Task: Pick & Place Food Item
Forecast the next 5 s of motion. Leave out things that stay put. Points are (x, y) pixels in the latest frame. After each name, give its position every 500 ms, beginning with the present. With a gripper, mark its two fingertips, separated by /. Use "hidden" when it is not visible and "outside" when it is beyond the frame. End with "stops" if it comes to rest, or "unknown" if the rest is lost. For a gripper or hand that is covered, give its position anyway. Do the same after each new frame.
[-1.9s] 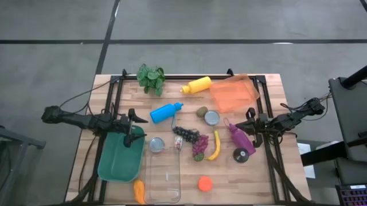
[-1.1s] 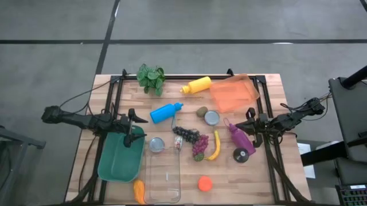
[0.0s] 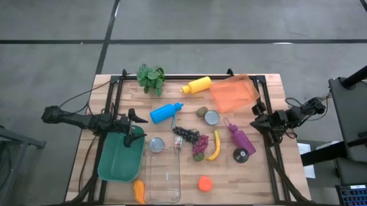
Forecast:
robot's right gripper: (250, 124)/(250, 124) (236, 121)/(236, 121) (224, 129)/(224, 129) (229, 129)/(229, 129) (234, 129)/(234, 129) (234, 126)/(234, 126) (234, 121)/(234, 121) (231, 121)/(231, 121) (226, 123)/(228, 120) (224, 119)/(227, 116) (224, 124)/(227, 120)

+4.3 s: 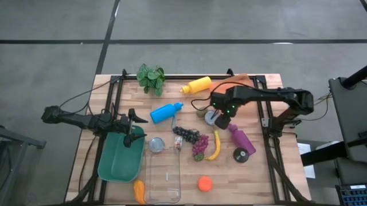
purple bottle: (242, 140) (242, 140) (242, 140) (243, 142) (246, 144) (250, 145) (248, 146) (246, 147) (245, 147) (248, 146) (249, 146)
robot's right gripper: (224, 121)/(227, 117) (226, 123)/(228, 119) (228, 126)/(231, 122) (228, 127)/(233, 121) (233, 131)/(237, 125) (236, 129)/(242, 123) (239, 126)/(245, 120) (235, 123)/(240, 116) (224, 132)/(227, 127) (230, 139)/(233, 133) (232, 140)/(235, 134)

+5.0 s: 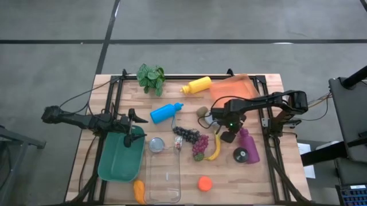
purple bottle: (249, 146) (251, 147) (251, 147) (251, 147) (251, 148) (252, 150) (253, 150) (252, 147) (251, 144) (249, 137) (247, 129)
robot's right gripper: (232, 140)/(235, 134) (237, 139)/(241, 134) (238, 138)/(242, 131) (241, 138)/(244, 132) (242, 139)/(245, 133) (244, 137)/(244, 136) (244, 136)/(244, 136) (243, 135)/(243, 135) (242, 128)/(242, 128) (240, 118)/(240, 118) (241, 111)/(242, 111)

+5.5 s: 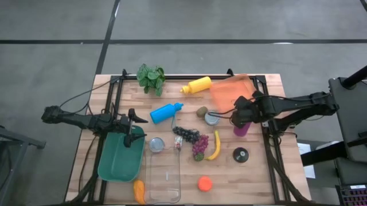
purple bottle: (245, 121) (241, 113) (238, 105) (237, 99) (233, 93) (229, 87) (224, 82) (230, 82) (240, 84) (245, 87) (251, 89)
robot's right gripper: (242, 106)/(242, 106) (239, 101)/(239, 101) (239, 96)/(239, 96) (241, 87)/(241, 87) (241, 79)/(241, 79) (237, 75)/(237, 75) (229, 66)/(229, 66) (234, 65)/(234, 65) (250, 69)/(250, 69) (257, 74)/(257, 74) (259, 77)/(259, 77)

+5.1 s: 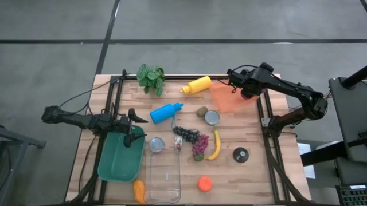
robot's right gripper: (259, 77)/(259, 77) (258, 80)/(258, 80) (254, 80)/(254, 80) (248, 81)/(248, 81) (244, 86)/(244, 86) (244, 88)/(244, 88) (242, 89)/(242, 89) (242, 89)/(243, 88) (241, 89)/(243, 87) (241, 89)/(244, 85) (234, 86)/(237, 81)

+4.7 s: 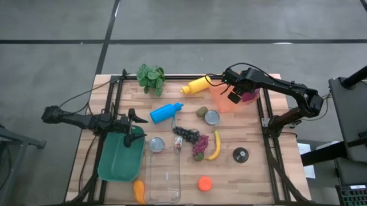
robot's right gripper: (239, 88)/(243, 84) (228, 85)/(231, 81) (214, 93)/(216, 87) (203, 96)/(205, 90) (202, 98)/(204, 92) (202, 99)/(203, 93) (200, 96)/(202, 90) (196, 91)/(199, 87) (193, 89)/(196, 86) (191, 94)/(193, 91) (192, 93)/(196, 89)

